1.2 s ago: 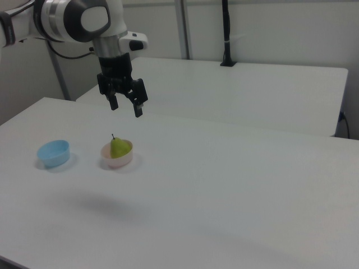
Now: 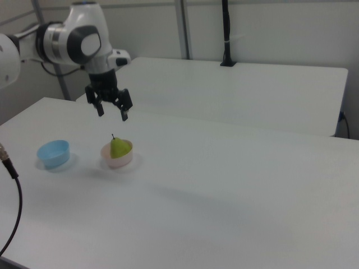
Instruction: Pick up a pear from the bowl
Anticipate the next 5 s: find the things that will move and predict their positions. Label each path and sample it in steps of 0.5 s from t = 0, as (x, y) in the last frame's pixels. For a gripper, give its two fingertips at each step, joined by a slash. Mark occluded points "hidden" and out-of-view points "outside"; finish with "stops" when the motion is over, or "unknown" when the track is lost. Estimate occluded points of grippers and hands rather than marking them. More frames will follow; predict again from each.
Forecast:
green pear: (120, 149) (120, 149) (120, 147) (120, 145) (122, 141) (142, 128) (159, 125) (165, 152) (165, 161) (165, 169) (165, 169)
gripper: (125, 119)/(104, 115) (126, 140)/(105, 137) (125, 150)/(106, 148) (127, 153)/(113, 152) (126, 142)/(112, 141) (131, 116)/(116, 115) (168, 127)/(151, 126) (172, 157)/(157, 155) (174, 159)/(155, 157) (174, 148)/(152, 145) (158, 121)/(135, 117)

